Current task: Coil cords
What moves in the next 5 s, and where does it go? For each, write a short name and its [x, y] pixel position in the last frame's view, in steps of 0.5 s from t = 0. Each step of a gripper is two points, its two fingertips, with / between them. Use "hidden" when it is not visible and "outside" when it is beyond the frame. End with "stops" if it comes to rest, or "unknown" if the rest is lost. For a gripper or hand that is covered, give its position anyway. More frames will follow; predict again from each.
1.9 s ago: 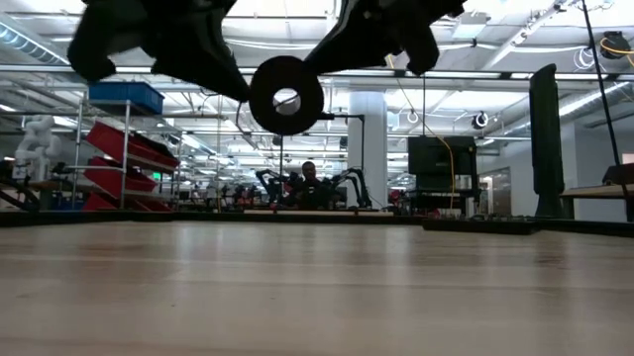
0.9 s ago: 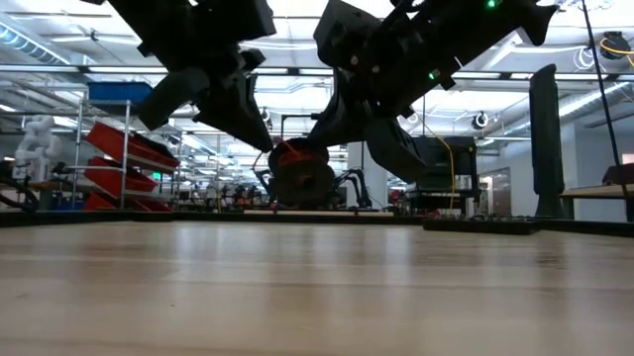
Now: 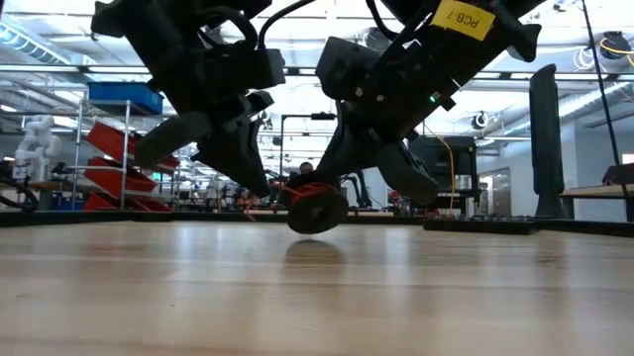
black spool: [314, 202] [312, 223] stops
red cord: [307, 200] [305, 220] [303, 224] stops
robot's left gripper: [264, 193]/[264, 193] [270, 190]/[270, 190] [268, 193]/[264, 197] [253, 158]/[245, 165] [229, 52]/[227, 45] [241, 21]/[241, 20] [220, 68]/[220, 67] [198, 105]/[198, 104] [194, 110]/[194, 110] [187, 83]/[187, 82] [167, 73]/[167, 73]
robot's right gripper: [316, 174]/[316, 174] [323, 205]/[323, 204] [322, 211]/[317, 193] [342, 158]/[338, 143] [379, 40]/[377, 43] [412, 1]/[412, 1] [450, 52]/[450, 52] [472, 96]/[472, 96] [477, 110]/[477, 110] [476, 107]/[476, 107] [481, 95]/[481, 95]

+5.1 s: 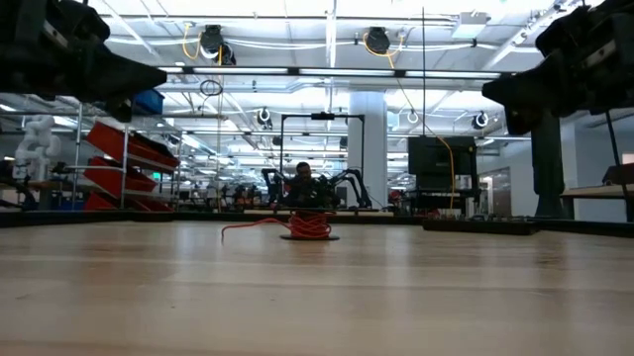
robot's left gripper: [166, 77]/[166, 77] [159, 78]/[159, 78] [154, 77]/[154, 76] [153, 77]/[152, 77] [154, 78]/[153, 78] [154, 79]/[153, 78] [156, 80]/[155, 79] [153, 78]/[152, 78] [149, 77]/[148, 77] [148, 77]/[147, 77] [154, 79]/[153, 79]
robot's right gripper: [482, 91]/[482, 91] [483, 90]/[483, 90] [483, 87]/[483, 87] [490, 90]/[490, 90] [499, 83]/[499, 83] [507, 80]/[507, 80] stops

